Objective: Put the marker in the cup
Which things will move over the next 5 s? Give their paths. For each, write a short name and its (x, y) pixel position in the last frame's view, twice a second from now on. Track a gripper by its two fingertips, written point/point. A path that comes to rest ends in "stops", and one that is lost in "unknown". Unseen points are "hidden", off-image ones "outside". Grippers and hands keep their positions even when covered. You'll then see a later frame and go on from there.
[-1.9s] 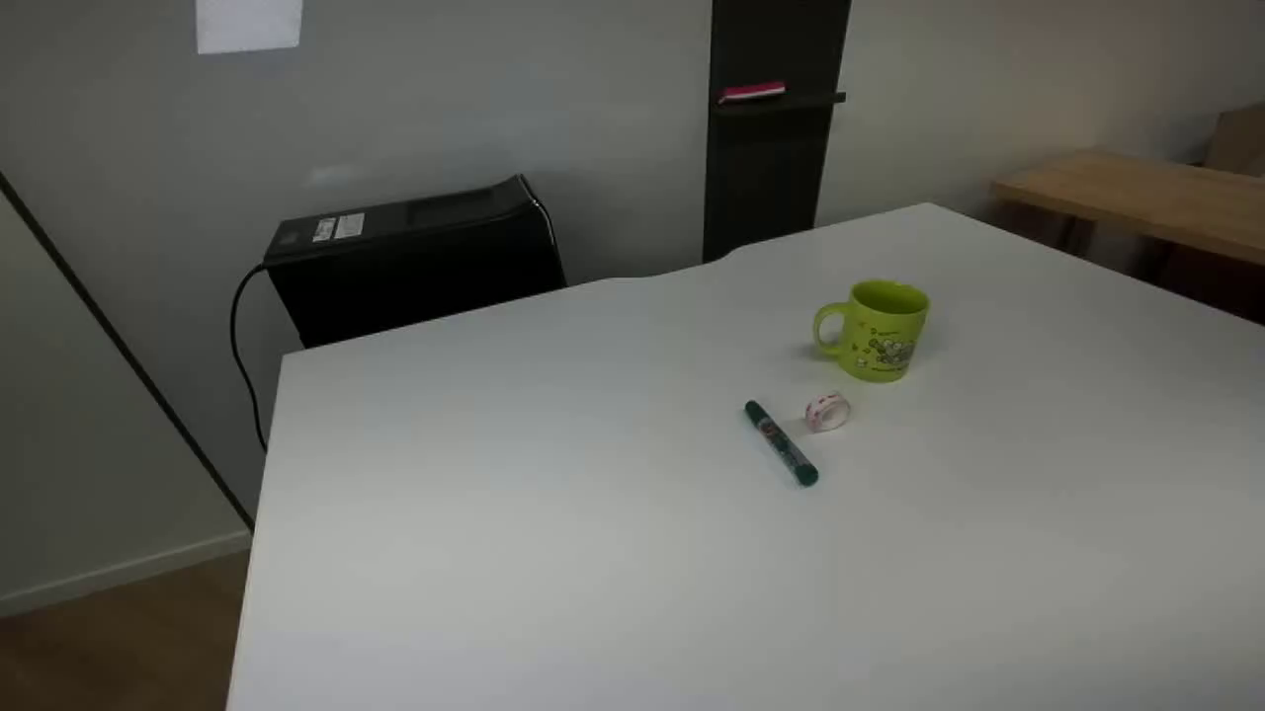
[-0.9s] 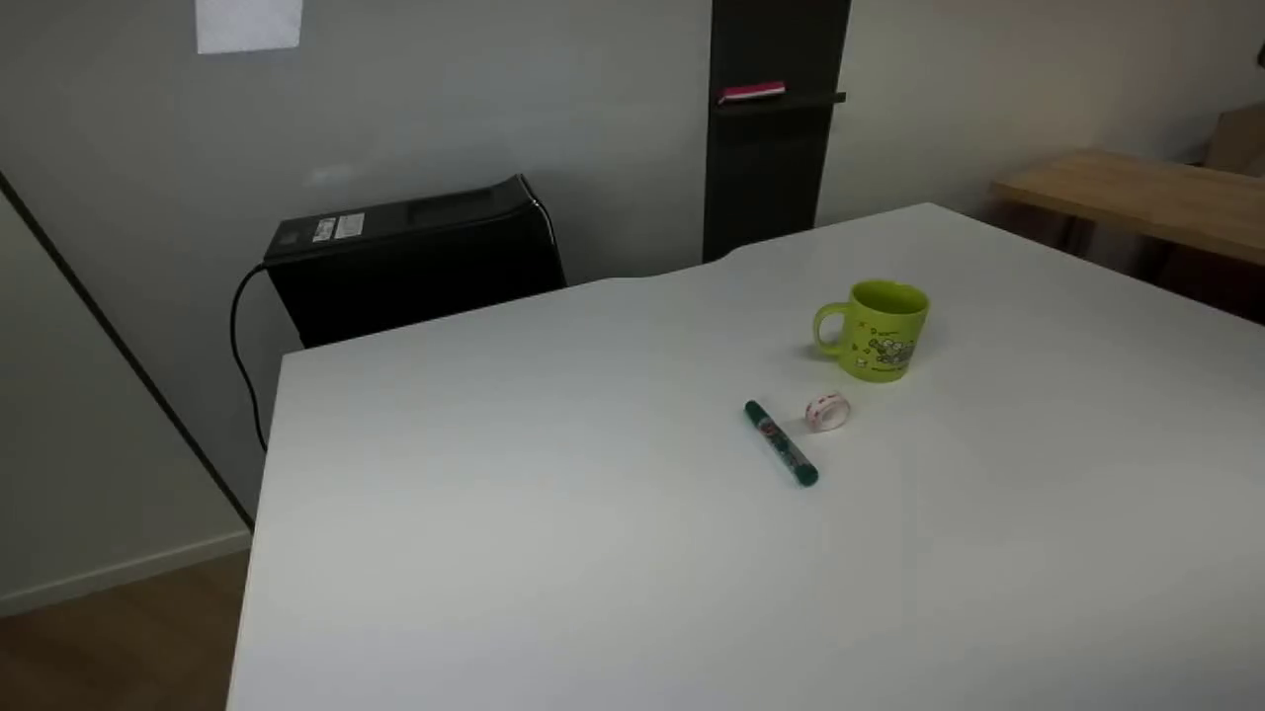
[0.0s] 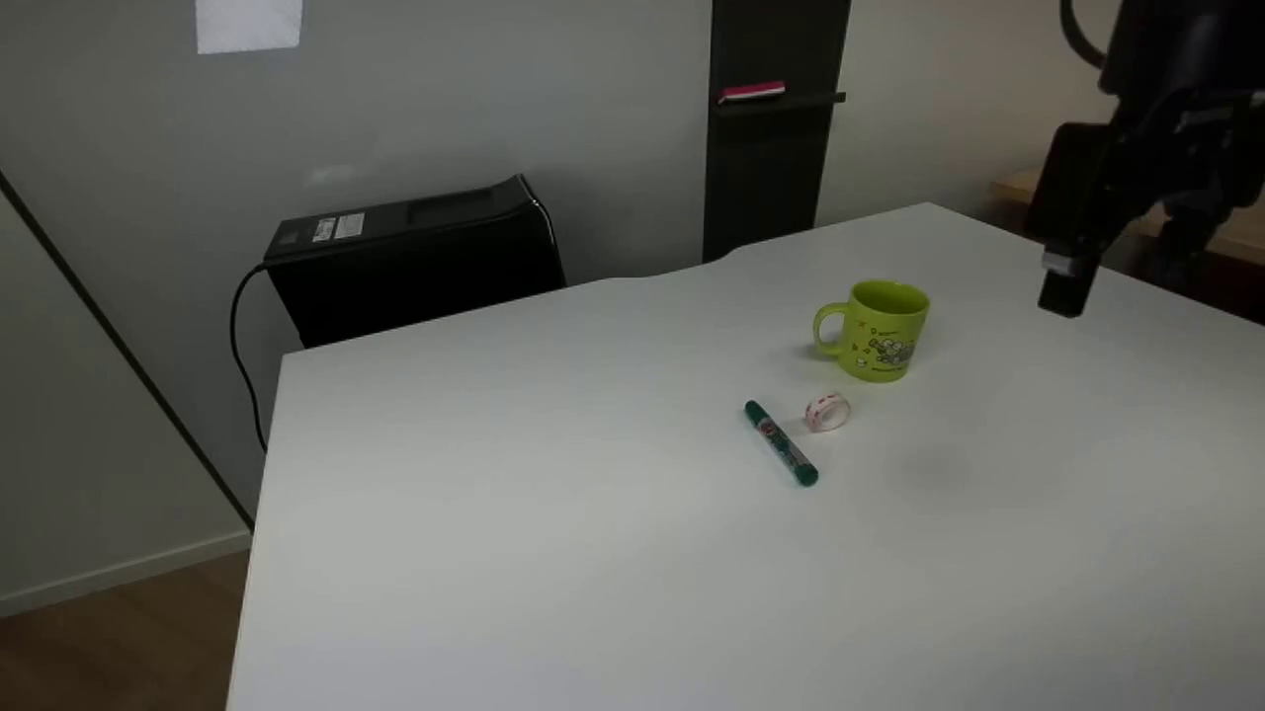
gripper: (1163, 277)/(1067, 305) (1033, 318)/(935, 339) (910, 340)/(821, 359) (851, 354)/(766, 375) (851, 352)/(766, 373) (856, 364)/(772, 385) (864, 393)/(781, 414) (832, 418)/(752, 439) (811, 426)/(734, 446) (821, 441)/(746, 463) (813, 452)/(765, 467)

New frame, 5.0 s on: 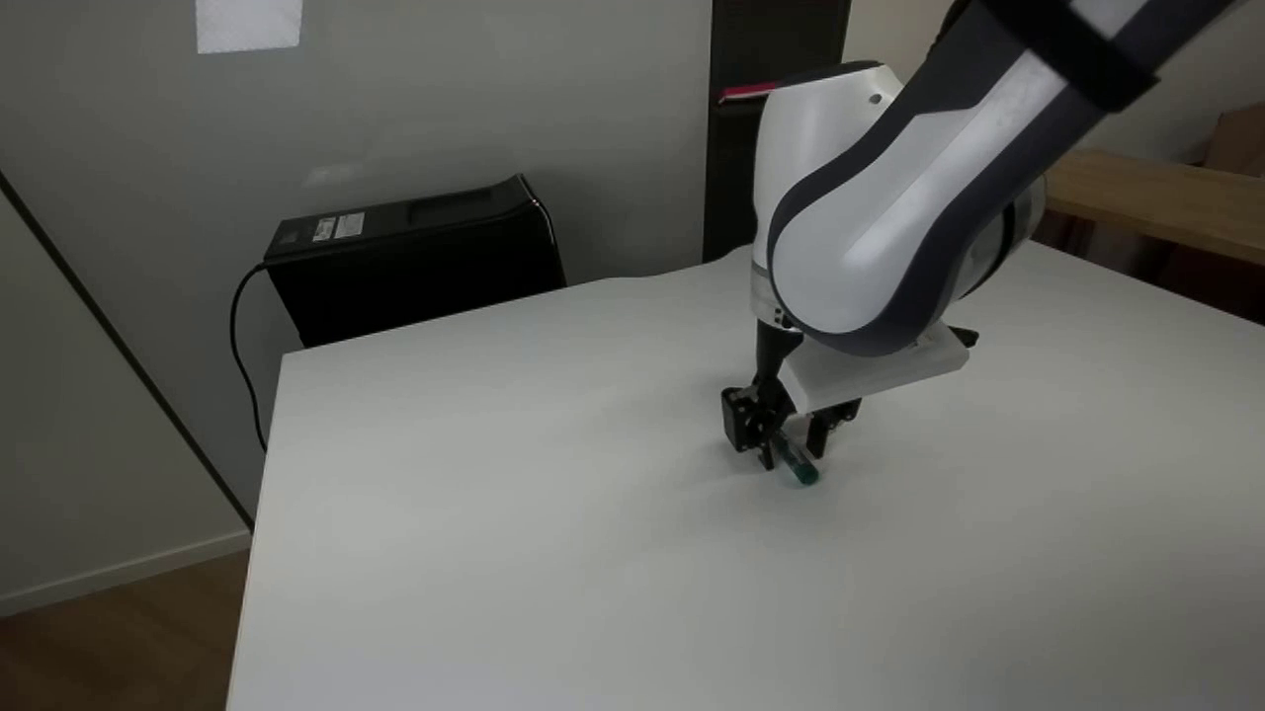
green marker: (781, 442) (795, 427) (795, 367) (834, 298) (868, 250) (880, 245) (888, 258) (892, 271) (883, 285) stops
gripper: (813, 452)/(765, 467) (812, 444)/(794, 450) (800, 396)/(782, 400) (850, 316)/(830, 317) (882, 255)/(859, 255) (893, 261)/(872, 257) (897, 272)/(877, 266) (897, 283)/(878, 277) (884, 294)/(867, 286) stops

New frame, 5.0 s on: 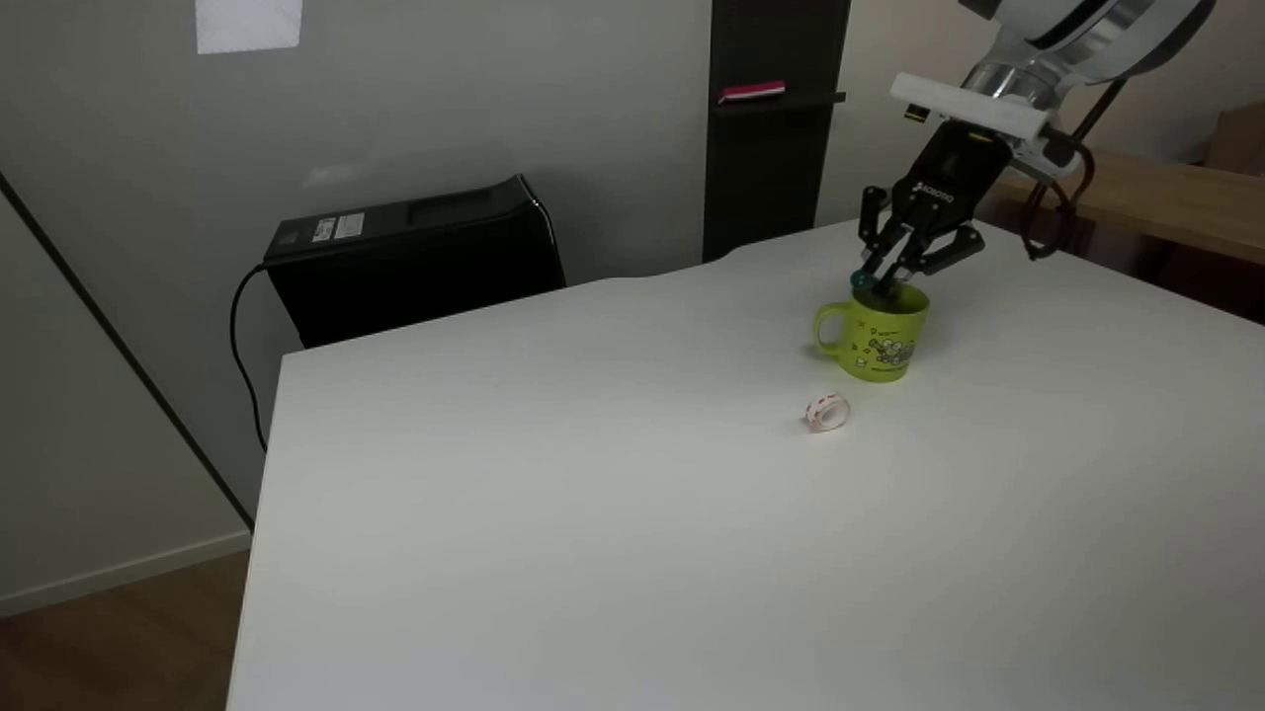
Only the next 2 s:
green marker: (882, 294) (879, 291) (876, 288) (881, 307) (885, 320)
gripper: (877, 298)/(862, 289) (874, 293)/(860, 283) (875, 297)/(858, 284) (893, 311)/(842, 277) (899, 313)/(823, 279)

